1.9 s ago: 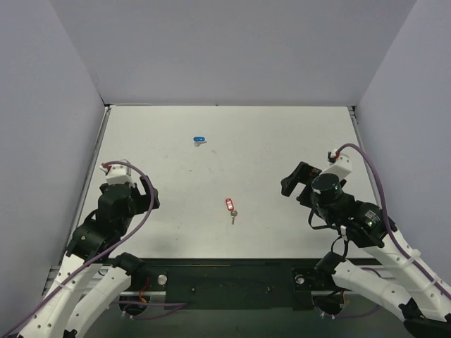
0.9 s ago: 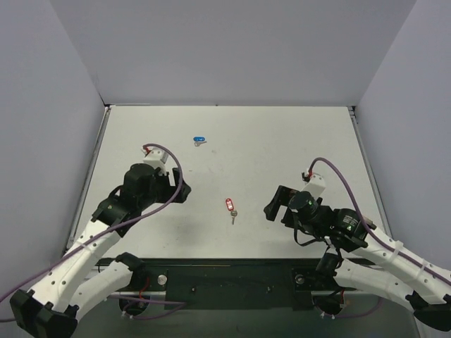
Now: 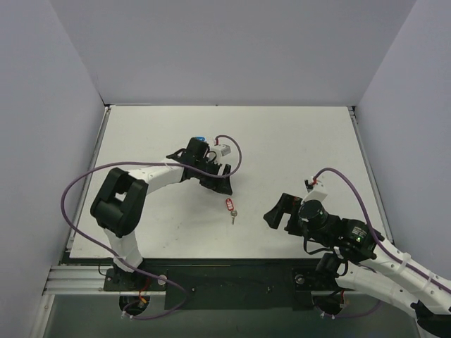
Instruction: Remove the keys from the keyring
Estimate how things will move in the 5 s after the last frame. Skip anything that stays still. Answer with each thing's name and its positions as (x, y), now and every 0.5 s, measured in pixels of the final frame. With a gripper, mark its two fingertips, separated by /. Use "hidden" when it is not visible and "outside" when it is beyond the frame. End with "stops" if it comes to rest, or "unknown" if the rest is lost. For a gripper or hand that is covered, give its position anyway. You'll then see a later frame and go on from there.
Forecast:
key on ring with red tag: (231, 209) (231, 209) (232, 210) (233, 211) (235, 212) (238, 204) (243, 187) (245, 169) (249, 163) (249, 158) (249, 154)
robot's left gripper: (219, 187)/(232, 193) (225, 193)/(236, 198) (229, 200)/(238, 204) (231, 203)/(236, 206) (234, 208)/(234, 208) (235, 201)/(235, 201) (243, 184)/(243, 184) (248, 168)/(248, 168) (252, 161)/(252, 161) (251, 157)/(251, 157) (251, 150)/(251, 150)
robot's right gripper: (265, 216)/(286, 220) (264, 217)/(285, 221) (265, 216)/(286, 220) (267, 216)/(287, 221) (268, 217)/(288, 221) (270, 214)/(289, 219) (268, 200)/(283, 205) (262, 187)/(267, 184) (250, 178)/(253, 171) (243, 174)/(241, 165) (256, 167)/(247, 160)

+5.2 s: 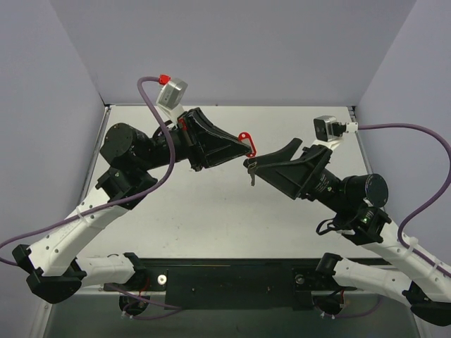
key on ring with red tag: (249, 153) (244, 148) (247, 151) (248, 152) (248, 155) (250, 170) (249, 208) (242, 229) (244, 231) (244, 230) (243, 228)
robot's left gripper: (249, 147)/(249, 147) (245, 143)/(245, 143) (250, 146)/(250, 146) (248, 146)/(248, 146) (249, 146)/(249, 146) (232, 156)/(234, 161) (199, 174)/(202, 185) (219, 198)/(222, 210) (229, 206)/(229, 217) (233, 212)/(233, 220) (232, 213)/(232, 222)
robot's right gripper: (257, 166)/(248, 160) (253, 164)/(246, 160) (252, 160)/(249, 158) (252, 158)/(251, 157) (255, 157)/(254, 157) (250, 162)/(250, 162) (244, 194)/(244, 194) (238, 223)/(238, 223) (235, 221)/(235, 221) stops

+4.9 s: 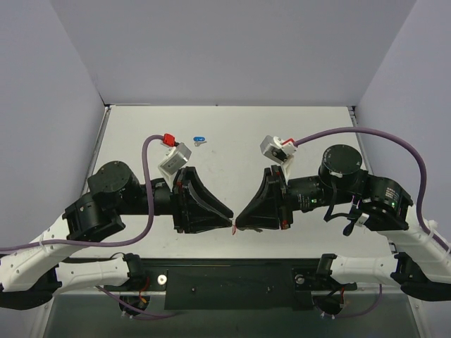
key on ring with red tag: (243, 228) (243, 227) (242, 229) (242, 221) (245, 216) (246, 208) (246, 200) (246, 198) (244, 199) (249, 206) (253, 212)
robot's left gripper: (232, 213)/(232, 222) (234, 217)/(234, 220) (237, 219)/(237, 219) (235, 213)/(235, 213) (239, 209)/(239, 209) (242, 200)/(242, 200) (239, 192)/(239, 192) (239, 191)/(239, 191) (240, 189)/(240, 189) (245, 195)/(245, 195) (243, 210)/(243, 210)
robot's right gripper: (235, 220)/(235, 220) (235, 219)/(235, 219) (239, 220)/(239, 212) (247, 215)/(248, 201) (242, 203)/(243, 195) (239, 200)/(240, 192) (244, 190)/(245, 185) (243, 188)/(243, 185) (241, 187)/(241, 187) (244, 197)/(244, 197) (243, 212)/(243, 212)

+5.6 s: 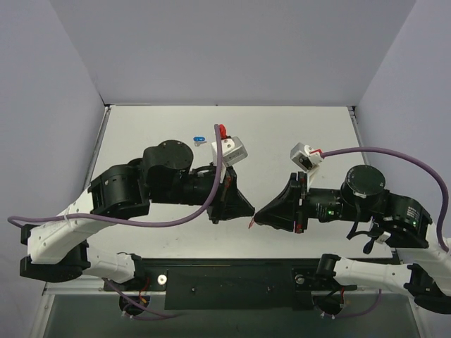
key on ring with red tag: (257, 221) (256, 225) (257, 226) (255, 227) (252, 229) (253, 228) (257, 206) (265, 189) (265, 184) (256, 195) (252, 210)
robot's left gripper: (254, 210)/(254, 210) (252, 211)/(252, 212) (224, 190)/(225, 198) (237, 194)/(240, 203) (245, 211)/(247, 220) (246, 221)/(246, 221) (251, 195)/(251, 195) (264, 177)/(264, 177) (263, 178)/(264, 178) (235, 197)/(250, 216) (221, 188)/(233, 203)
robot's right gripper: (251, 215)/(251, 215) (251, 217)/(251, 217) (252, 219)/(252, 219) (246, 218)/(246, 218) (245, 221)/(245, 221) (245, 222)/(245, 222) (250, 195)/(250, 195) (264, 174)/(264, 174) (265, 173)/(265, 173) (262, 195)/(262, 195) (248, 199)/(248, 199)

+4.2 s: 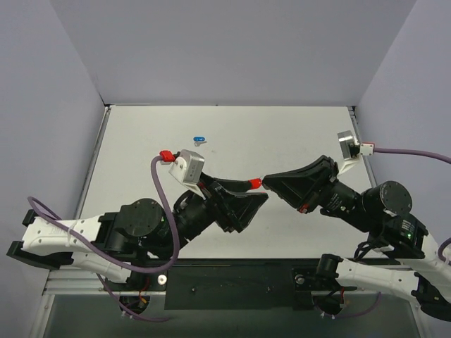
key on ring with red tag: (262, 184) (253, 203) (256, 211) (257, 214) (259, 216) (260, 217) (261, 216) (262, 216) (269, 202) (271, 191) (271, 183)
robot's left gripper: (250, 183)/(266, 193) (220, 205)/(230, 227) (228, 181)/(238, 191) (235, 193)/(239, 205) (250, 197)/(253, 205) (252, 200)/(254, 207) (256, 203)/(257, 210) (259, 209)/(259, 209) (269, 197)/(269, 197) (270, 171)/(270, 171) (278, 185)/(278, 185)
robot's right gripper: (262, 175)/(262, 175) (260, 198)/(260, 198) (253, 200)/(253, 200) (255, 204)/(255, 204) (256, 208)/(256, 208) (256, 208)/(256, 208) (257, 206)/(257, 206) (258, 206)/(258, 206) (268, 190)/(268, 190) (272, 165)/(272, 165) (272, 159)/(272, 159)

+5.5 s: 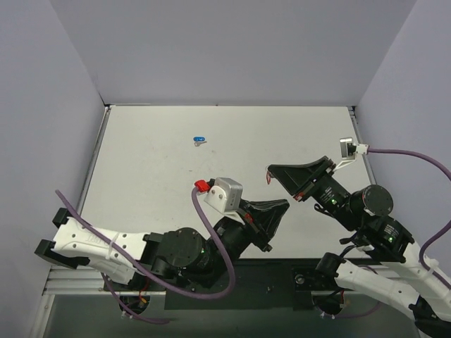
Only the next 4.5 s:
key on ring with red tag: (271, 175) (276, 187) (264, 198) (242, 207) (243, 205) (245, 204) (246, 195) (247, 180) (251, 174) (256, 174)
robot's left gripper: (286, 202)/(286, 202) (239, 182)/(249, 191) (232, 177)/(247, 194) (233, 189)/(236, 203) (237, 193)/(238, 200) (242, 197)/(242, 197) (244, 187)/(244, 187) (242, 169)/(242, 169) (247, 165)/(247, 165) (250, 165)/(250, 165)
robot's right gripper: (269, 164)/(269, 164) (279, 178)/(279, 178) (259, 190)/(259, 190) (240, 195)/(240, 195) (240, 195)/(240, 195) (241, 194)/(241, 194) (242, 184)/(242, 184) (242, 166)/(242, 166) (247, 160)/(247, 160) (251, 159)/(251, 159)

